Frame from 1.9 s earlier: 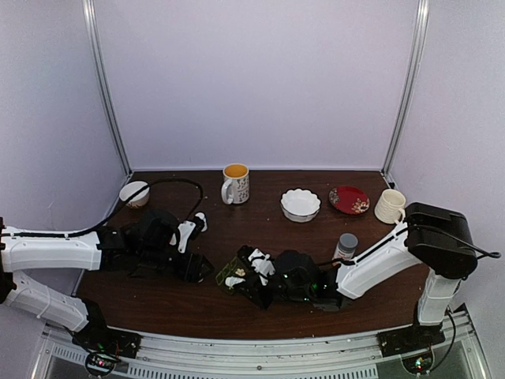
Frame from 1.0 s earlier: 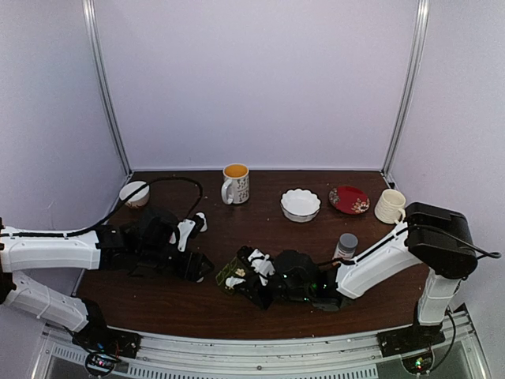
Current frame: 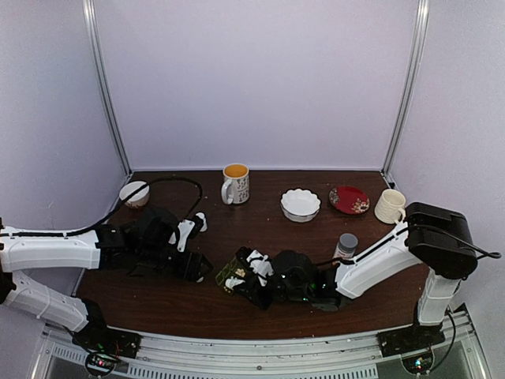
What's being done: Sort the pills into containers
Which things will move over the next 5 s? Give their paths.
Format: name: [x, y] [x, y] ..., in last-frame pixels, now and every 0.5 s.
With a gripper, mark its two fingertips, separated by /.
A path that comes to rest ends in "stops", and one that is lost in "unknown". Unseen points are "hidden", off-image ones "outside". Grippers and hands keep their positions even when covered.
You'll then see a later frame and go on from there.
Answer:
robot's left gripper: [196, 261]/[212, 268] [192, 261]/[208, 268] [186, 262]/[204, 268] [186, 266]/[204, 273] [186, 268]/[204, 276] [187, 269]/[205, 277] [186, 270]/[204, 278] [185, 271]/[204, 279] [185, 273]/[203, 280] [187, 274]/[204, 282] [192, 273]/[203, 278]

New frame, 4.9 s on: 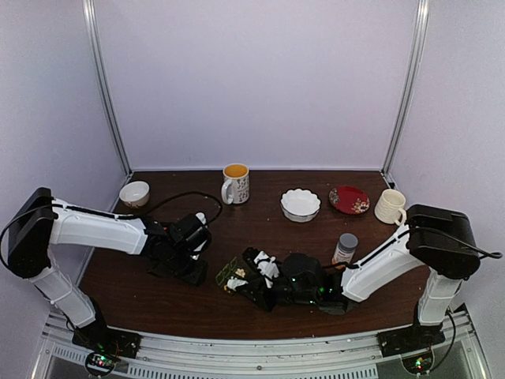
white pill bottle: [238, 284] [237, 282] [239, 280] [263, 221] [320, 153] [303, 159] [251, 185] [236, 187] [238, 186] [237, 184] [237, 191]
white bottle cap: hidden hidden hidden [193, 206] [190, 201] [194, 185] [206, 176] [214, 174] [216, 179] [219, 179] [222, 185]
robot's left gripper: [190, 273]/[204, 279] [191, 275]/[202, 280] [194, 272]/[201, 276] [191, 221]/[198, 222] [183, 201]/[189, 201] [192, 186]/[195, 185] [205, 172]/[205, 168] [212, 176]/[212, 172] [215, 182]/[215, 178] [219, 184]/[218, 180] [220, 188]/[220, 184]
robot's right gripper: [238, 289]/[242, 283] [236, 287]/[241, 281] [239, 286]/[244, 280] [256, 242]/[260, 233] [345, 146]/[346, 136] [308, 169]/[312, 157] [244, 194]/[250, 181] [233, 199]/[239, 185] [239, 197]/[245, 183] [235, 199]/[241, 185] [234, 203]/[241, 188]

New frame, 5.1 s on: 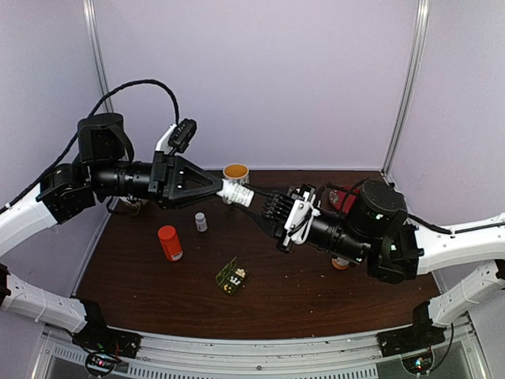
white pill bottle: [238, 193] [239, 193] [244, 188] [244, 191] [244, 194] [253, 192] [270, 185] [265, 186] [252, 189] [241, 192] [241, 191]
white bottle cap: [223, 188] [225, 187] [227, 183] [228, 187] [228, 190] [238, 188] [256, 180] [250, 181] [237, 185] [225, 188] [226, 187]
robot's left gripper: [222, 191]/[222, 187] [228, 188]/[227, 184] [228, 182]/[226, 187] [232, 175]/[230, 189] [229, 182]/[224, 200] [220, 161]/[214, 208] [202, 130]/[213, 167] [211, 161]/[215, 152] [225, 188]/[228, 177] [225, 191]/[227, 183] [225, 191]/[226, 187]
robot's right gripper: [236, 205]/[242, 190] [241, 201]/[247, 186] [245, 195]/[248, 185] [251, 193]/[250, 190] [248, 202]/[245, 202] [263, 194]/[260, 194] [279, 188]/[280, 180] [258, 197]/[263, 182] [242, 201]/[247, 185] stops

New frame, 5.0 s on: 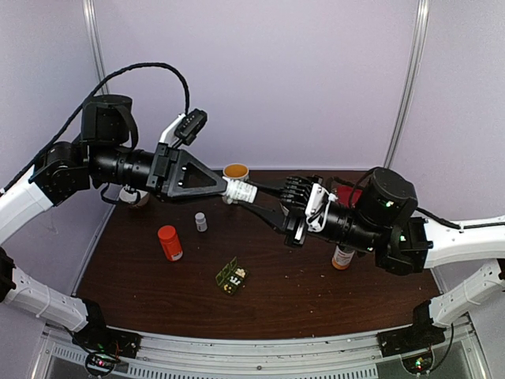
white pill bottle: [241, 191] [238, 182] [238, 174] [234, 184] [236, 195] [266, 189] [268, 194] [246, 185] [231, 187] [226, 190] [224, 192]
white bottle cap: [226, 187] [223, 178] [222, 168] [219, 181] [222, 192] [251, 186] [254, 190] [230, 181] [216, 183] [211, 187] [209, 189]
robot's left gripper: [225, 191]/[226, 187] [225, 184]/[225, 182] [226, 169]/[223, 179] [224, 173]/[221, 189] [222, 177]/[217, 206] [204, 140]/[213, 199] [215, 144]/[219, 159] [219, 182]/[214, 174] [214, 183]/[207, 176] [214, 184]/[209, 178] [214, 190]/[212, 187]
robot's right gripper: [240, 200]/[246, 185] [237, 194]/[242, 179] [237, 180]/[239, 174] [238, 186]/[237, 187] [235, 196]/[234, 199] [280, 186]/[280, 179] [270, 206]/[274, 192] [243, 194]/[249, 178] [228, 197]/[234, 180] [226, 199]/[231, 183] [222, 201]/[228, 185]

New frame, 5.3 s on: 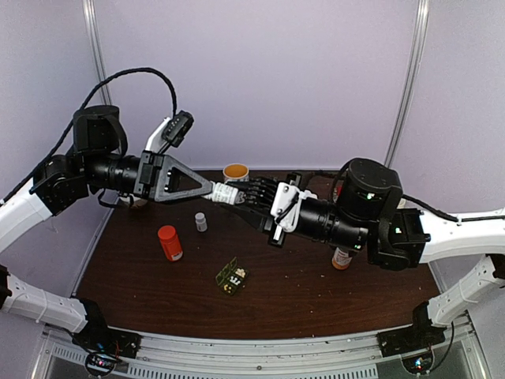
white pill bottle: [223, 193] [221, 199] [222, 206] [231, 209] [271, 188] [264, 185] [251, 186] [243, 187] [241, 186] stops
white bottle cap: [208, 190] [206, 195] [207, 203] [216, 208] [256, 185] [248, 182] [235, 183] [227, 184] [224, 183] [222, 182] [220, 184]
robot's left gripper: [213, 191]/[212, 189] [212, 181]/[210, 183] [213, 190]/[210, 204] [212, 201]/[209, 217] [192, 148]/[195, 184] [214, 162]/[209, 160] [228, 184]/[226, 176] [228, 184]/[226, 177] [228, 185]/[227, 180] [227, 182]/[227, 181] [221, 163]/[220, 167]
robot's right gripper: [222, 201]/[228, 186] [222, 194]/[228, 181] [227, 203]/[229, 197] [232, 212]/[232, 210] [288, 184]/[290, 174] [263, 198]/[268, 183] [248, 195]/[253, 179] [242, 197]/[247, 182] [240, 196]/[246, 180] [239, 193]/[245, 178] [238, 192]/[242, 184]

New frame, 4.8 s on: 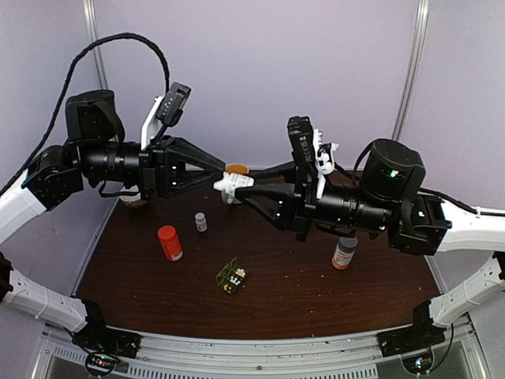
white pill bottle: [237, 185] [237, 191] [235, 199] [225, 208] [220, 207] [219, 207] [219, 207] [218, 195] [210, 197] [212, 213] [217, 227]
white bottle cap: [220, 182] [221, 187] [219, 196] [209, 206] [205, 205] [203, 205] [203, 205] [203, 194] [199, 195] [206, 209] [214, 220]
robot's left gripper: [223, 167]/[222, 172] [226, 159]/[221, 195] [217, 167]/[208, 228] [218, 189]/[213, 223] [214, 190]/[209, 226] [209, 188]/[204, 223] [209, 194]/[206, 217] [210, 185]/[211, 200] [203, 196]/[209, 202] [211, 215]/[217, 217] [214, 226]/[220, 228]
robot's right gripper: [236, 192]/[240, 182] [256, 184]/[258, 176] [236, 205]/[238, 197] [224, 214]/[226, 207] [220, 212]/[222, 206] [220, 210]/[222, 204] [220, 210]/[222, 204] [227, 214]/[233, 200] [254, 213]/[276, 194] [268, 217]/[293, 201] [283, 230]/[307, 214]

